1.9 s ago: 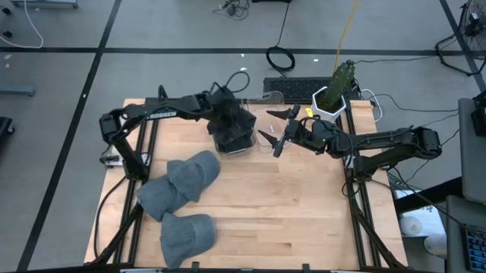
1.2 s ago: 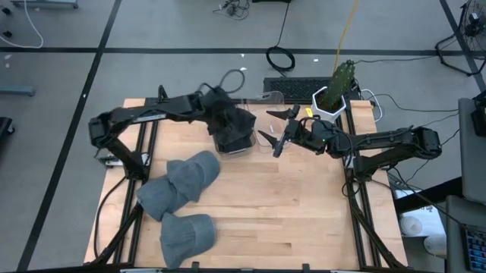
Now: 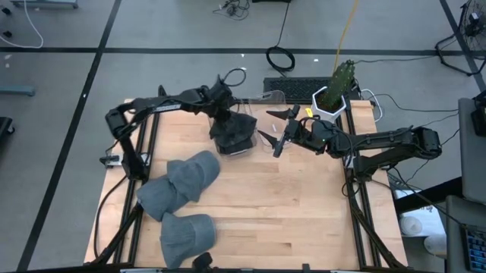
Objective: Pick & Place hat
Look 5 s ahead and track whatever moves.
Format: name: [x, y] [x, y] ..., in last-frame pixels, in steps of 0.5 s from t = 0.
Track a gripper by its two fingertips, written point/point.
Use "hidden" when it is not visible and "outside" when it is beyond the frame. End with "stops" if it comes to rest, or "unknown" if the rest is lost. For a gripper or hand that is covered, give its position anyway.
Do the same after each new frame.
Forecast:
blue-gray cap: [193, 175] [193, 175] [193, 175] [193, 175] [193, 175] [193, 175] [193, 175] [198, 177] [203, 179] stops
robot's left gripper: [229, 118]/[229, 118] [221, 110]/[221, 110] [222, 133]/[222, 133] [204, 160]/[204, 161] [176, 180]/[183, 186] [162, 176]/[172, 176] [168, 173]/[177, 172] [192, 183]/[197, 183] [220, 183]/[220, 186] [218, 188]/[219, 193] [202, 198]/[201, 208]
robot's right gripper: [259, 129]/[267, 112] [258, 134]/[265, 116] [271, 147]/[276, 128] [285, 152]/[289, 133] [285, 147]/[291, 129] stops

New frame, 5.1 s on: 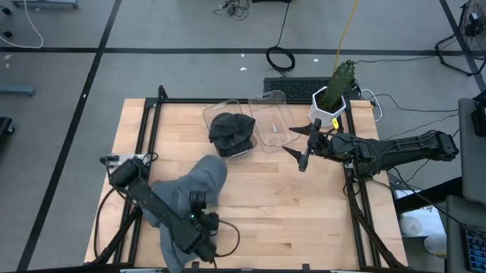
blue-gray cap: [203, 180] [203, 180] [203, 180] [203, 180] [203, 180] [202, 180] [201, 178] [204, 172] [216, 166] [228, 160] [234, 156]
robot's left gripper: [200, 200]/[199, 208] [201, 199]/[201, 207] [200, 200]/[200, 208] [203, 194]/[204, 202] [197, 186]/[200, 199] [197, 178]/[199, 188] [196, 176]/[197, 183] [197, 177]/[197, 177] [214, 170]/[214, 170] [214, 141]/[214, 141] [229, 141]/[229, 141]
robot's right gripper: [283, 146]/[289, 129] [283, 146]/[289, 130] [283, 146]/[289, 130] [283, 147]/[289, 131] [283, 147]/[289, 131] [283, 147]/[289, 131] [283, 148]/[290, 132] [282, 148]/[288, 132] [282, 148]/[288, 132] [273, 160]/[275, 141] [258, 156]/[261, 139]

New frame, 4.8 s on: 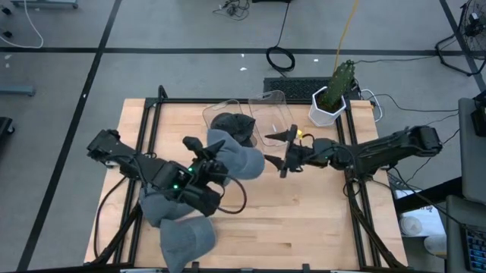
blue-gray cap: [235, 156] [234, 155] [233, 154] [237, 158] [243, 162] [248, 167] [251, 161] [254, 153] [255, 154] [258, 148] [266, 128]
robot's left gripper: [225, 140]/[225, 140] [231, 141]/[231, 141] [227, 135]/[227, 135] [230, 137]/[230, 137] [236, 140]/[236, 140] [239, 143]/[239, 143] [235, 142]/[236, 145] [233, 143]/[234, 145] [230, 137]/[233, 141] [223, 126]/[235, 146] [198, 118]/[215, 139]
robot's right gripper: [262, 155]/[265, 137] [256, 162]/[260, 145] [256, 168]/[259, 154] [257, 169]/[260, 154] [257, 167]/[259, 152] [258, 161]/[258, 161] [264, 155]/[264, 155] [273, 144]/[273, 144] [272, 151]/[273, 151] [275, 149]/[275, 149] [292, 127]/[292, 127]

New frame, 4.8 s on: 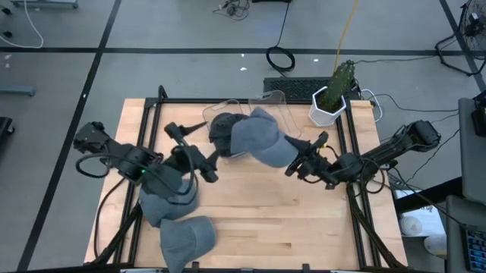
blue-gray cap: [263, 138] [271, 113] [271, 111] [271, 115] [269, 120] [271, 122] [277, 114] [284, 112] [284, 118] [281, 125] [282, 127]
robot's left gripper: [208, 121]/[225, 143] [189, 115]/[207, 135] [191, 116]/[208, 136] [191, 116]/[208, 135] stops
robot's right gripper: [284, 138]/[284, 138] [292, 117]/[292, 117] [290, 113]/[290, 113] [291, 116]/[291, 116] [288, 116]/[288, 116] [288, 120]/[288, 120] [294, 114]/[294, 114] [297, 113]/[297, 113] [292, 121]/[292, 121] [290, 125]/[290, 121] [287, 133]/[292, 123]

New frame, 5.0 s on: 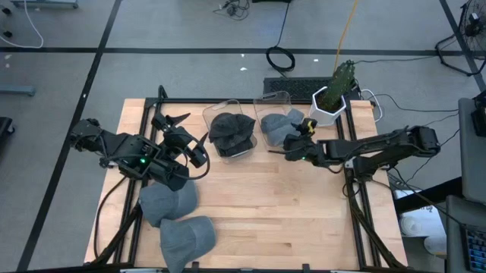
robot's left gripper: [191, 114]/[209, 132] [192, 114]/[209, 132] [200, 129]/[212, 150] [202, 138]/[212, 159] [202, 138]/[212, 159] [202, 138]/[212, 159] [202, 138]/[212, 159] [204, 139]/[214, 160] [210, 140]/[221, 160] [215, 140]/[226, 160] [219, 140]/[230, 161]
robot's right gripper: [287, 133]/[292, 123] [287, 136]/[293, 126] [298, 114]/[298, 113] [298, 118]/[298, 118] [286, 122]/[286, 122] [283, 126]/[283, 126] [283, 132]/[283, 132] [279, 143]/[279, 143] [279, 134]/[279, 134] [271, 142]/[271, 141] [276, 153]/[276, 146]

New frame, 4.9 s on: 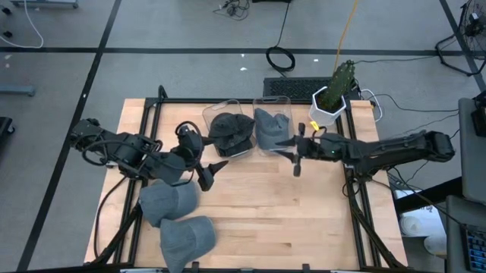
blue-gray cap: [168, 202] [168, 202] [168, 202] [167, 202] [166, 204] [170, 204] [189, 191] [203, 187] [212, 189] [221, 190] [223, 190]
blue-gray cap: [186, 242] [186, 242] [186, 242] [186, 242] [186, 242] [189, 243] [198, 240] stops
robot's left gripper: [218, 139]/[230, 160] [237, 166]/[236, 192] [218, 173]/[216, 195] [177, 188]/[185, 198] [161, 201]/[175, 211] [146, 215]/[166, 217] [178, 208]/[194, 212] [218, 184]/[225, 198] [237, 190]/[234, 210] [234, 193]/[234, 210] [226, 202]/[226, 218]
robot's right gripper: [274, 150]/[275, 145] [279, 158]/[279, 150] stops

